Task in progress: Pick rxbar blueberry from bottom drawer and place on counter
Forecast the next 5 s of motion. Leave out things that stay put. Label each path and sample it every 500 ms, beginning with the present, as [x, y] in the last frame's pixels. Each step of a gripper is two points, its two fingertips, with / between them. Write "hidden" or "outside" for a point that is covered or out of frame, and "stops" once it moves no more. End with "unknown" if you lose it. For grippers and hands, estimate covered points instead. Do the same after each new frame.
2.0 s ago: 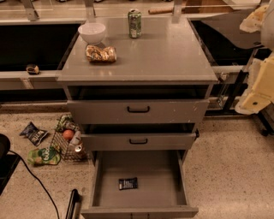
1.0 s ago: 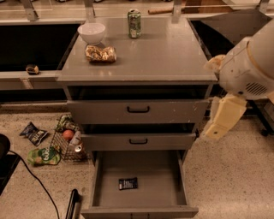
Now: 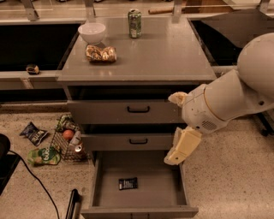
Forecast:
robot gripper: [169, 98]/[166, 161] [163, 114]/[161, 174] [155, 130]/[153, 187] [147, 140]/[145, 193] [142, 146]/[140, 196] [139, 154]/[135, 199] [135, 162]/[131, 202] [133, 166]/[129, 205] [131, 170]/[126, 207] [130, 172]/[126, 208] [132, 170]/[131, 204]

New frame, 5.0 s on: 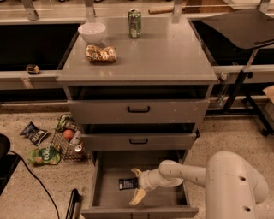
robot gripper: [132, 170]/[131, 204] [130, 166]/[129, 199] [128, 165]/[127, 196] [127, 167]/[125, 198] [126, 172]/[124, 197] [124, 178]/[123, 194] [124, 182]/[123, 194] [124, 181]/[124, 193] [123, 180]/[124, 192] [121, 180]/[123, 193] [120, 178]/[122, 192]

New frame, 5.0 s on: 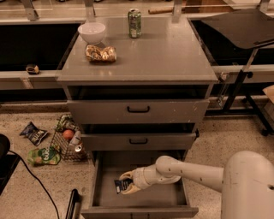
dark blue RXBAR snack bar: [125, 185] [126, 177] [127, 173] [128, 169] [128, 161] [128, 153] [128, 146] [127, 124] [129, 113] [134, 102] [143, 85]
robot gripper: [120, 178]/[122, 192] [120, 170]/[123, 185] [120, 166]/[124, 181] [120, 162]/[124, 177] [120, 154]/[125, 170] [120, 146]/[125, 162] [120, 139]/[125, 156] [118, 118]/[124, 135] [119, 107]/[126, 124] [124, 96]/[132, 113] [133, 79]/[141, 96]

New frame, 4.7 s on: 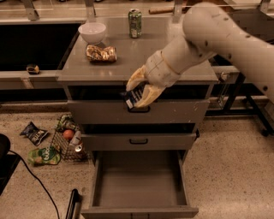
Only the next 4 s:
dark blue RXBAR snack bar: [137, 94] [146, 81] [150, 74] [155, 70] [163, 64] [166, 60] [170, 56] [171, 65] [170, 68]
robot gripper: [127, 89]/[135, 106] [136, 74]/[144, 91] [140, 67]/[147, 84] [145, 61]/[150, 78] [154, 54]/[156, 70] [158, 50]/[159, 66] [163, 47]/[162, 61] [168, 41]/[165, 65] [176, 28]/[171, 73]

